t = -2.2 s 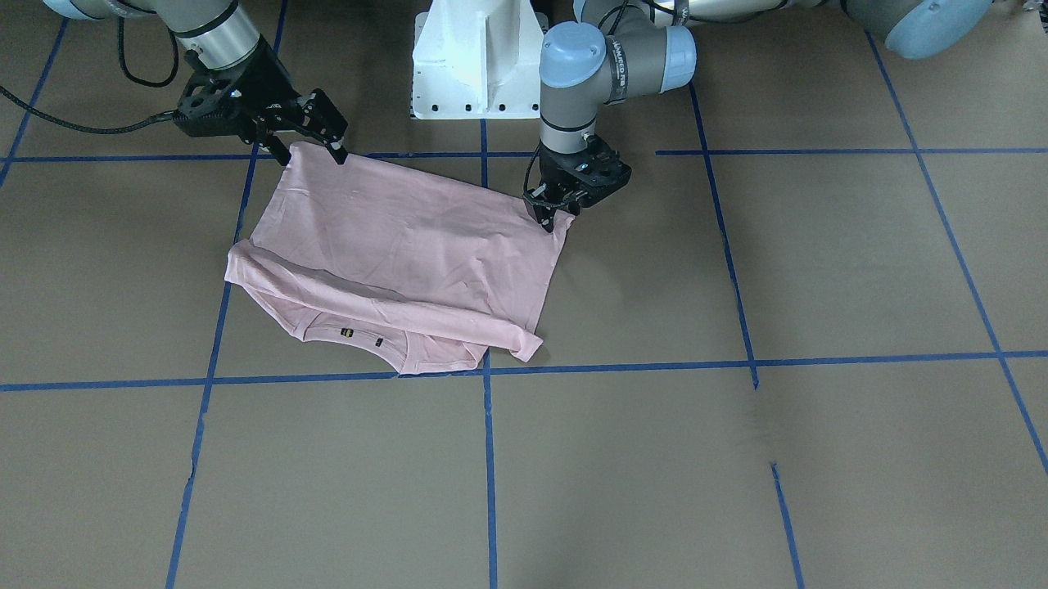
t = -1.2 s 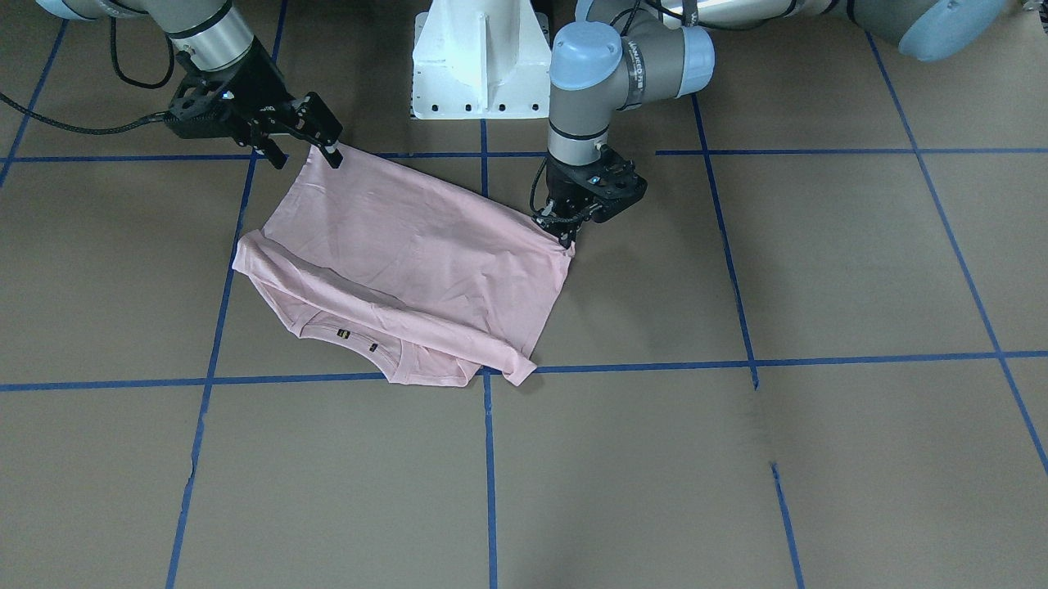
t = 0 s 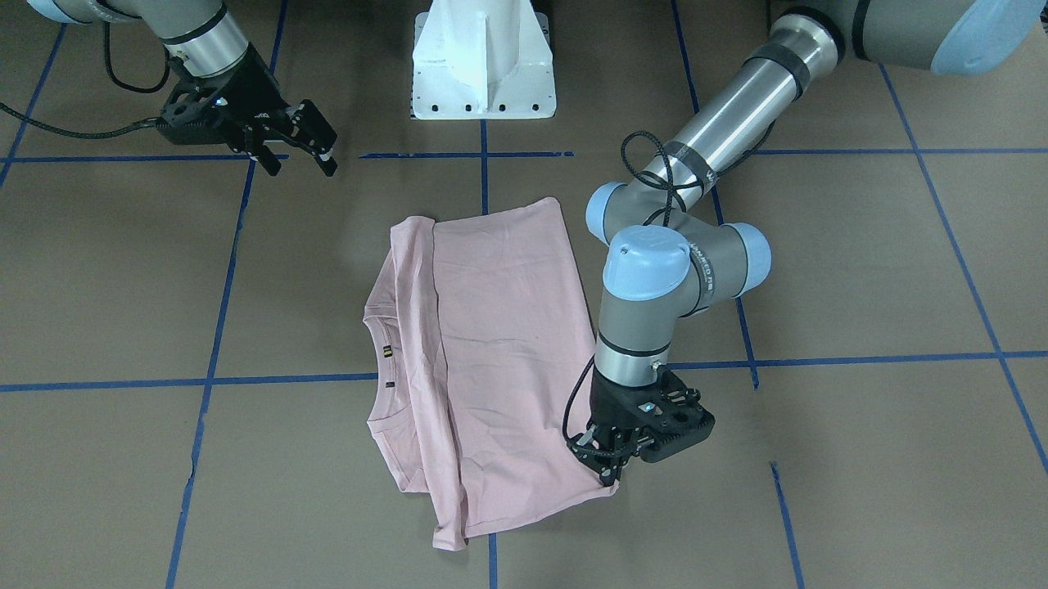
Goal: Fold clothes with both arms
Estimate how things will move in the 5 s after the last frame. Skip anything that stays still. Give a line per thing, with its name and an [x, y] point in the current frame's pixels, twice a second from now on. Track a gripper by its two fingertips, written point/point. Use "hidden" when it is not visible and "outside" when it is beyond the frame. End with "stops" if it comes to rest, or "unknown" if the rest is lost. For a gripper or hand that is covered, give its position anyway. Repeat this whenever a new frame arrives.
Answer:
robot's left gripper: [609, 481]/[608, 481] [597, 512]/[594, 513] [611, 450]/[562, 463] [610, 288]/[563, 307] [576, 225]/[541, 250] [576, 206]/[542, 231] [578, 207]/[545, 233] [578, 212]/[548, 236] [569, 220]/[553, 233] [554, 223]/[553, 224] [554, 223]/[553, 224]
robot's right gripper: [332, 173]/[280, 173] [331, 177]/[279, 176] [335, 179]/[283, 178] [336, 182]/[284, 181] [336, 182]/[284, 181] [337, 182]/[285, 181] [337, 182]/[285, 181] [337, 182]/[285, 181] [337, 182]/[285, 181] [335, 184]/[283, 183] [356, 187]/[306, 181]

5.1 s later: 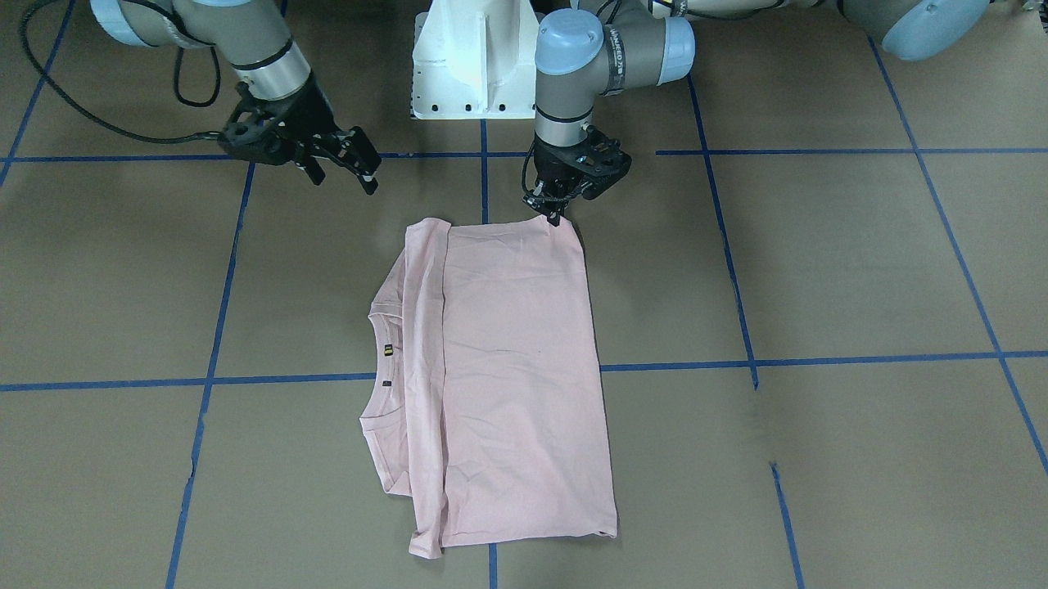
pink T-shirt: [496, 384] [496, 384] [496, 384] [496, 384] [496, 384] [496, 384] [496, 384] [496, 383] [491, 340] [489, 302] [488, 287]
robot's left gripper: [554, 223]/[553, 224] [554, 223]/[553, 224] [554, 224]/[553, 224] [551, 222]/[550, 223] [549, 220]/[548, 221] [550, 221]/[549, 222] [550, 221]/[549, 222] [549, 218]/[548, 219] [533, 184]/[532, 184] [535, 120]/[533, 121] [537, 141]/[535, 142]
robot's right gripper: [373, 191]/[324, 182] [424, 214]/[377, 197] [441, 234]/[394, 216] [441, 247]/[395, 228] [438, 251]/[393, 232] [425, 250]/[407, 242] [423, 249]/[421, 248] [423, 248]/[421, 248] [422, 210]/[420, 209] [415, 157]/[412, 157] [417, 178]/[415, 177]

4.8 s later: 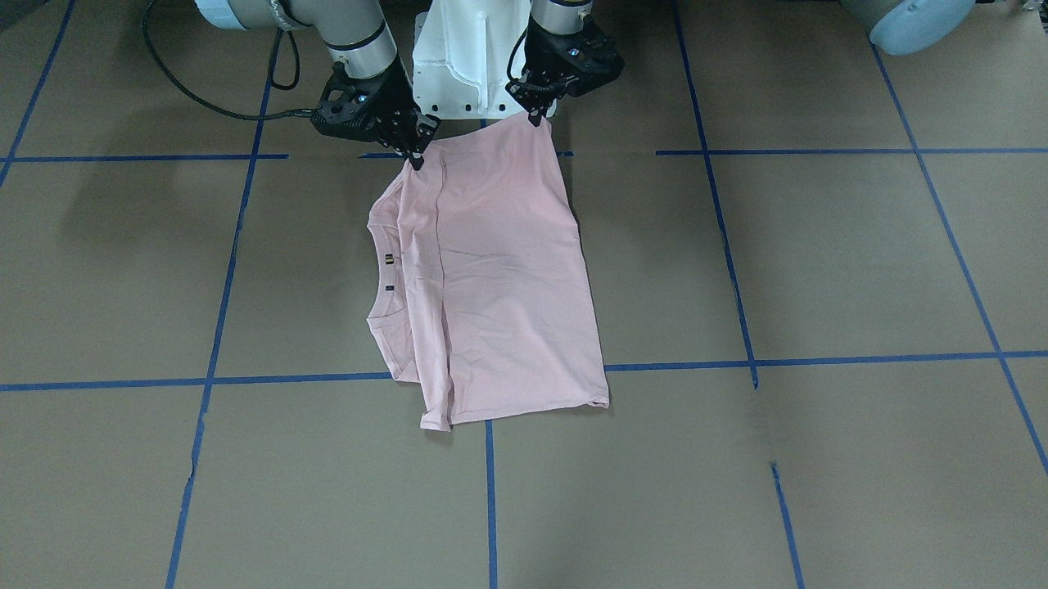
pink T-shirt: [488, 280] [489, 303] [489, 326] [490, 349] stops
robot's left gripper: [536, 123]/[534, 124] [546, 188]/[544, 189] [552, 226]/[551, 227] [606, 388]/[604, 390] [664, 409]/[628, 442] [756, 394]/[706, 416] [967, 350]/[894, 353] outside/[1033, 290] outside outside outside
robot's right gripper: [418, 166]/[416, 165] [418, 212]/[416, 212] [419, 256]/[417, 255] [431, 408]/[415, 401] [408, 483]/[358, 454] [277, 511]/[210, 486] outside outside outside outside outside

